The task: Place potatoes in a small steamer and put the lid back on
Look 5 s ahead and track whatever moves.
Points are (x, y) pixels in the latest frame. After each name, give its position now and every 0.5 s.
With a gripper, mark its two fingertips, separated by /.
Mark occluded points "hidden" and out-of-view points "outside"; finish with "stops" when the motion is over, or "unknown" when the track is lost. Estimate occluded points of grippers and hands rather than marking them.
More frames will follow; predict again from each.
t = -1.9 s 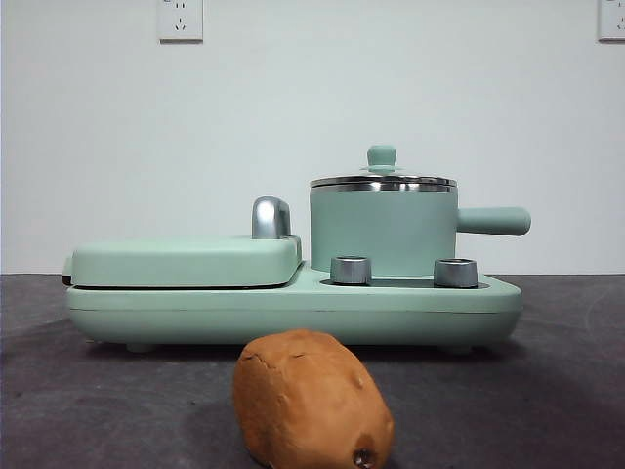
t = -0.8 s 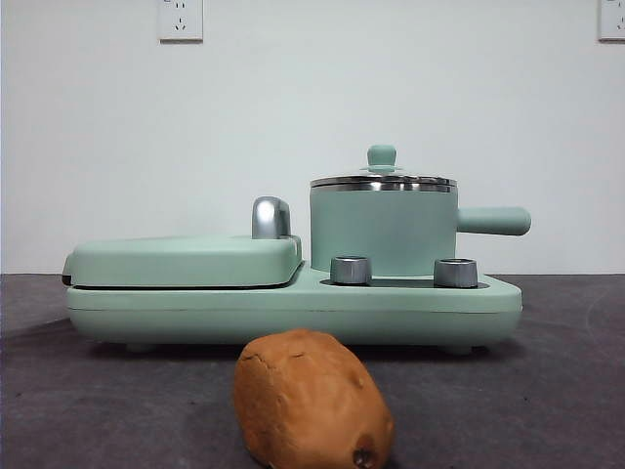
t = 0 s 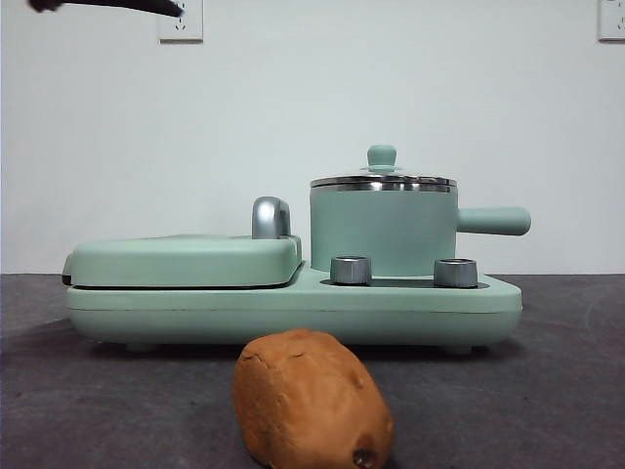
glass lid with green knob: (383, 173) (383, 173) (383, 173) (383, 173) (384, 173) (387, 165) (315, 85) (231, 52) (169, 49) (148, 52) (146, 52)
left gripper: (183, 14)/(229, 0) (266, 50)/(328, 2) (318, 115)/(384, 81) (346, 155)/(414, 138) (368, 160)/(402, 154) (375, 148)/(401, 143) (304, 59)/(331, 56) (221, 25)/(248, 24) (159, 22)/(188, 24) (137, 26)/(167, 28) (135, 26)/(164, 28)
right gripper: outside outside outside outside outside outside outside (433, 5)/(522, 99) (318, 113)/(434, 181) (235, 270)/(379, 295) (217, 387)/(365, 375)

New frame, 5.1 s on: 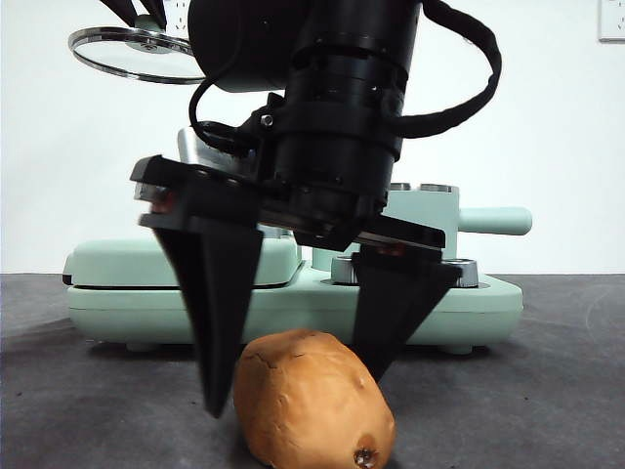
brown potato: (312, 403) (312, 365) (315, 241) (344, 100) (379, 157) (389, 200) hidden hidden hidden hidden hidden
glass lid with green knob: (146, 52) (147, 51) (148, 52) (144, 54) (145, 60) (147, 71) (149, 79) (158, 80) (175, 78) (204, 77) (248, 88)
left gripper: (135, 26)/(164, 28) (136, 26)/(165, 28) (137, 25)/(166, 28) (132, 26)/(162, 30) (134, 33)/(164, 37) (137, 44)/(167, 48) (138, 54)/(169, 58) (146, 53)/(177, 57) (162, 50)/(194, 54) (192, 49)/(223, 51) (235, 60)/(265, 60)
right gripper: (215, 415)/(361, 394) (255, 370)/(345, 348) (269, 238)/(346, 223) (316, 94)/(372, 92) (355, 157)/(396, 151) (366, 199)/(406, 195) (361, 201)/(410, 200) (345, 134)/(401, 143) (351, 4)/(410, 23) outside outside

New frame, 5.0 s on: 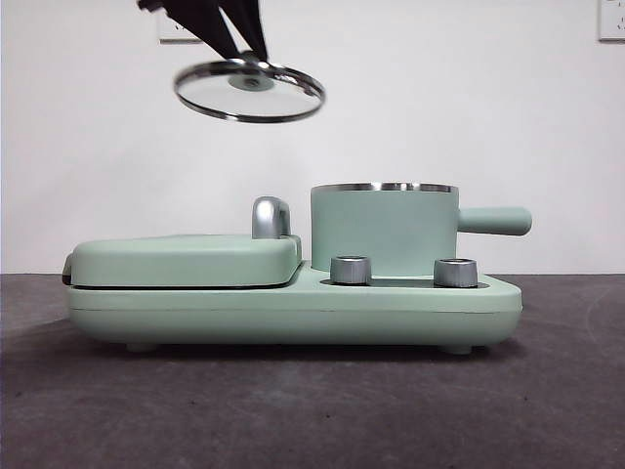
glass lid with green knob: (250, 89) (317, 120) (358, 133) (374, 162) (384, 169) (392, 168) (380, 170) (385, 170) stops
left gripper: (237, 61)/(267, 61) (305, 99)/(332, 95) (344, 113)/(372, 106) (360, 143)/(387, 138) (369, 153)/(396, 148) (379, 153)/(407, 148) (368, 156)/(397, 152) (372, 156)/(400, 152) (373, 161)/(404, 156) (343, 137)/(394, 131) (244, 6)/(303, 0)

